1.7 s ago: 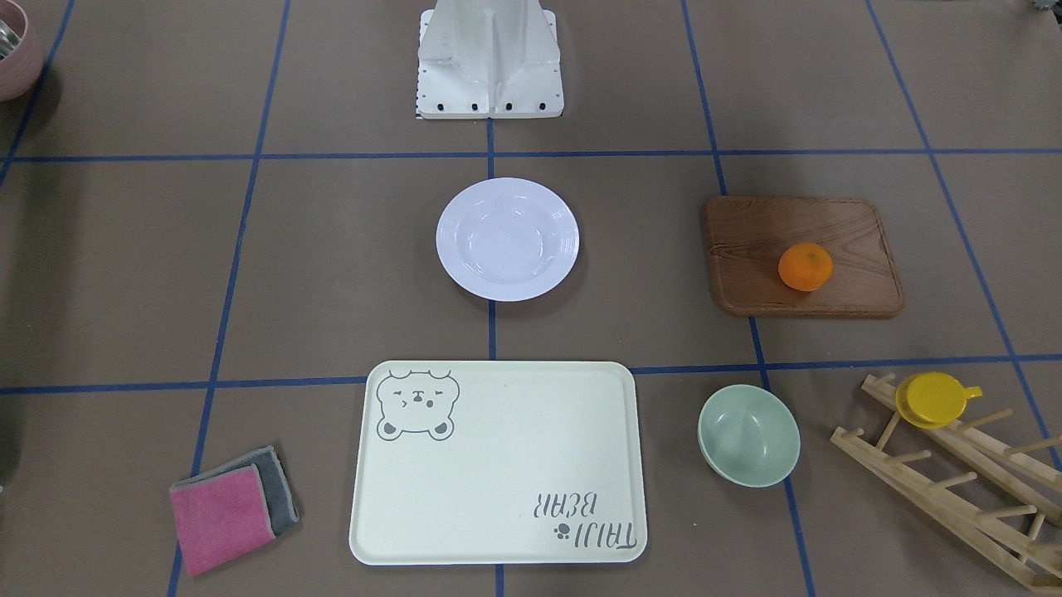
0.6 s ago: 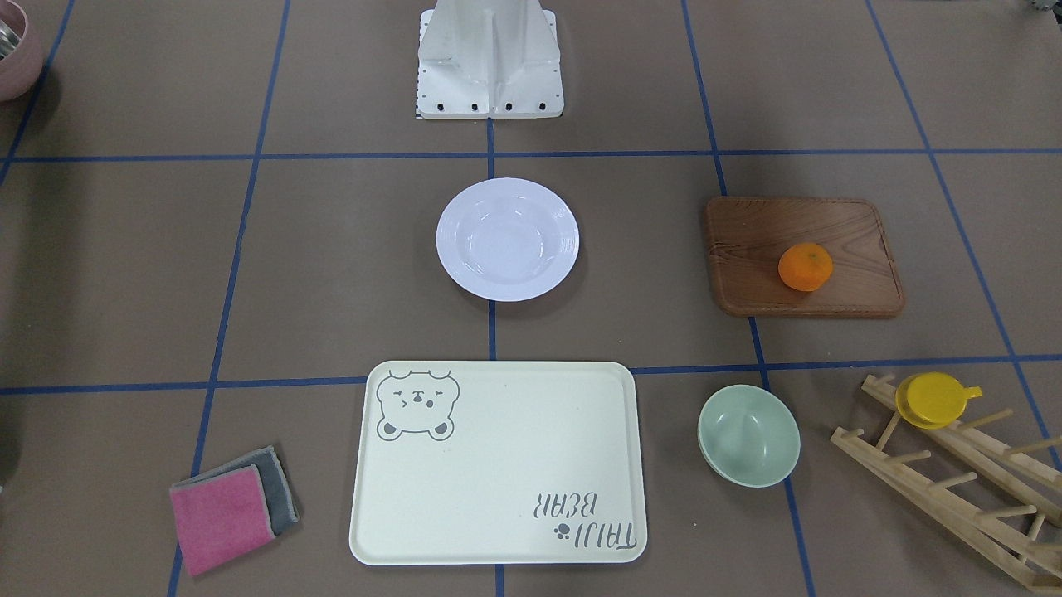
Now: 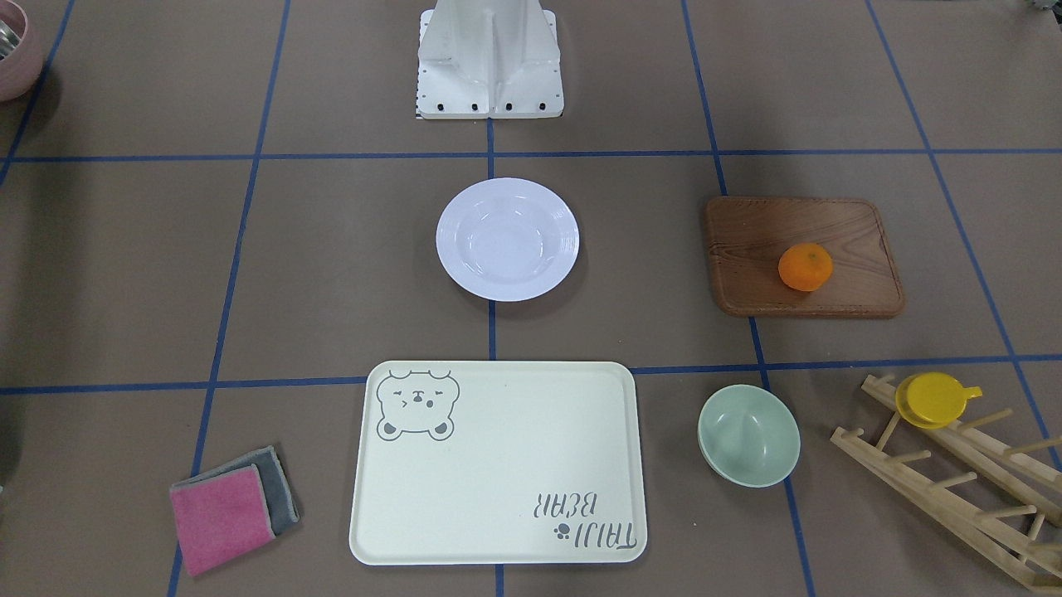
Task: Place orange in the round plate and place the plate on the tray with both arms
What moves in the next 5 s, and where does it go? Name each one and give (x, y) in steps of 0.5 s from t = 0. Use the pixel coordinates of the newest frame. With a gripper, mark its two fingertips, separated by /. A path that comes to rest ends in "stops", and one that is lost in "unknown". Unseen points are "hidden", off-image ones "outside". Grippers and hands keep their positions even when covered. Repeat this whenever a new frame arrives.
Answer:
orange: (805, 267) (805, 267) (805, 267) (805, 267) (805, 267) (804, 267) (797, 268) (791, 268) (732, 260) (642, 246) (553, 232)
right gripper: outside outside outside (792, 245)/(851, 257) (791, 247)/(852, 259) (788, 250)/(850, 261) (778, 256)/(834, 266) (767, 263)/(819, 272) (708, 257)/(756, 265) (619, 245)/(667, 250) (531, 232)/(577, 236)

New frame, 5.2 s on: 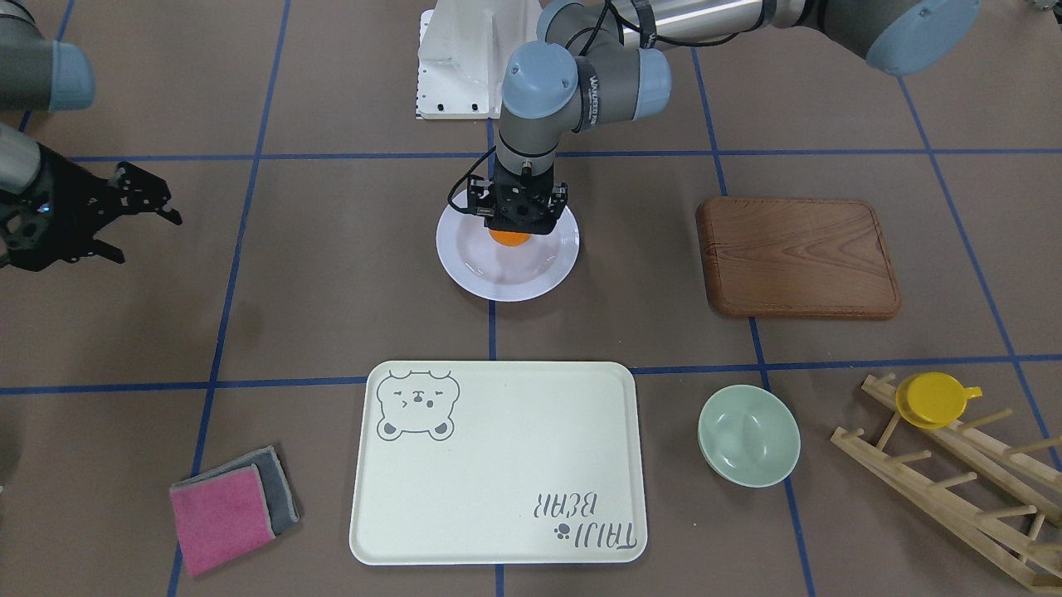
orange: (509, 226) (511, 230) (514, 235) (516, 239) (516, 239) (516, 239) (517, 239) (519, 240) (531, 263) (544, 288) (544, 356)
white round plate: (508, 239) (508, 239) (508, 239) (508, 239) (508, 239) (508, 239) (509, 240) (511, 242) (518, 258) (525, 276) (523, 338)
left gripper: (179, 221)/(123, 259) (235, 225)/(178, 262) (313, 234)/(259, 255) (387, 237)/(337, 245) (417, 209)/(379, 220) (434, 197)/(405, 212) (450, 197)/(427, 213) (465, 220)/(445, 229) (466, 236)/(450, 244) (466, 251)/(454, 259) (462, 304)/(453, 312)
right gripper: (488, 226)/(533, 229) (489, 230)/(534, 233) (497, 245)/(553, 248) (524, 261)/(591, 266) (640, 273)/(711, 288) (670, 269)/(741, 286) (691, 265)/(762, 283) (692, 264)/(763, 282) (726, 262)/(798, 281) (764, 260)/(837, 281) (805, 249)/(878, 270)

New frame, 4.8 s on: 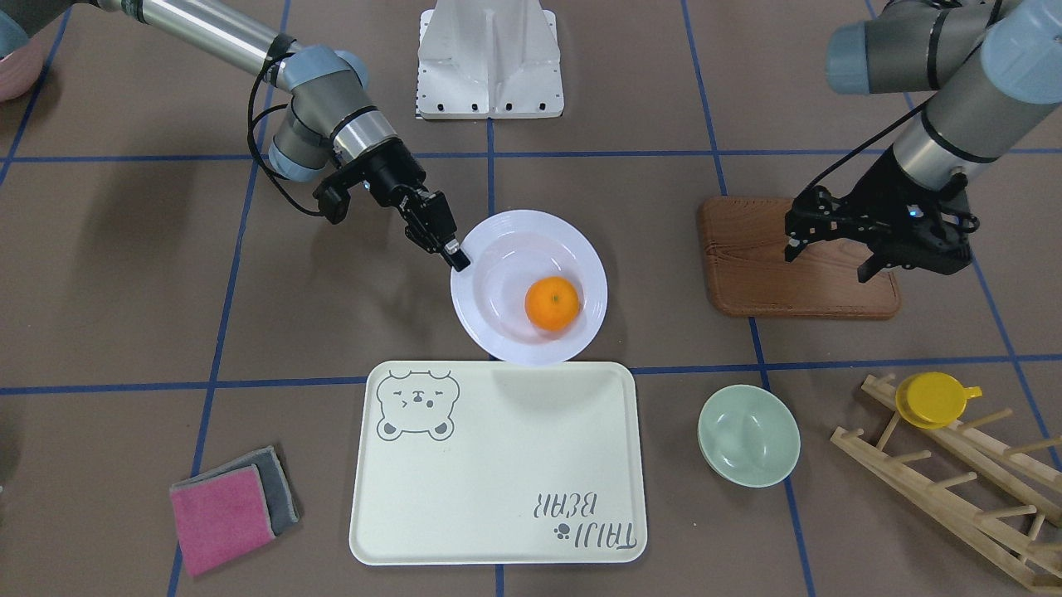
orange: (553, 303) (528, 450) (519, 471) (512, 472) stops
white round plate: (529, 287) (512, 427) (509, 451) stops
left gripper: (466, 260)/(456, 269) (453, 380)/(448, 387) (448, 365)/(440, 371) (443, 329)/(433, 335) (348, 316)/(317, 328) (193, 318)/(128, 341) outside outside outside outside outside
right gripper: (788, 259)/(861, 280) (834, 231)/(907, 251) (841, 226)/(914, 246) (842, 224)/(915, 244) (874, 221)/(948, 245) (926, 217)/(1003, 246) (988, 220)/(1045, 251) (1025, 225)/(1060, 255) stops

